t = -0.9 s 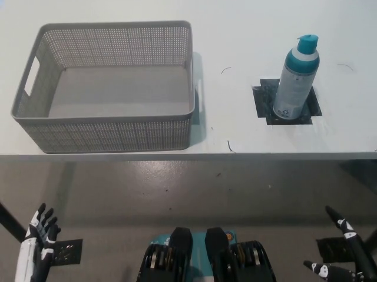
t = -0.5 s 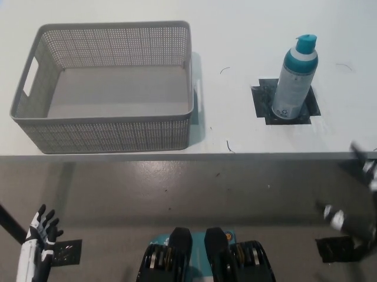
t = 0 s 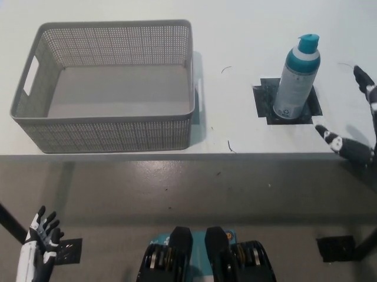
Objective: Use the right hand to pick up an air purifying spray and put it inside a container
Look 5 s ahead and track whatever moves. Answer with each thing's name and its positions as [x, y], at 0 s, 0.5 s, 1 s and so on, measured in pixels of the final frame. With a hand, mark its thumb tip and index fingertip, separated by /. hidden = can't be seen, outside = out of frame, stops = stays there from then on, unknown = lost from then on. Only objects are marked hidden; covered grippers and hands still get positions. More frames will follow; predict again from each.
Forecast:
teal and white spray can: [296, 79] [296, 79] [284, 77] [292, 66] [307, 40] hidden [125, 18] [131, 30] [127, 74] [122, 80] [121, 81]
left robot hand: [58, 229]/[44, 207] [61, 233]/[43, 210] [64, 233]/[45, 209] [67, 233]/[46, 209] [69, 236]/[48, 211] [71, 236]/[51, 211] [80, 231]/[59, 206] [79, 228]/[59, 202] [77, 231]/[58, 204] [78, 235]/[59, 208] [79, 236]/[58, 210]
right robot hand: [316, 126]/[356, 66] [295, 78]/[330, 22] [276, 94]/[303, 50] [276, 93]/[304, 68] [287, 67]/[320, 55] outside [118, 48]/[146, 15] [126, 63]/[151, 29] [129, 68]/[143, 29] [169, 11]/[202, 5] [265, 99]/[303, 42]

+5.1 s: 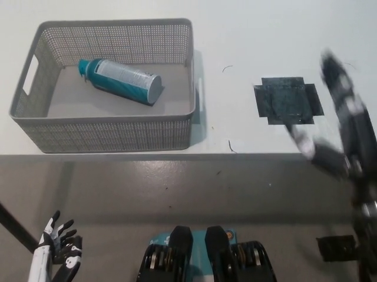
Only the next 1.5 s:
teal and white spray can: [121, 81] [117, 87] stops
left robot hand: [79, 236]/[58, 211] [70, 234]/[53, 211] [57, 233]/[49, 210] [55, 234]/[50, 210]
right robot hand: [287, 123]/[325, 53] [306, 278]/[334, 226] [301, 268]/[329, 217] [300, 265]/[328, 213]

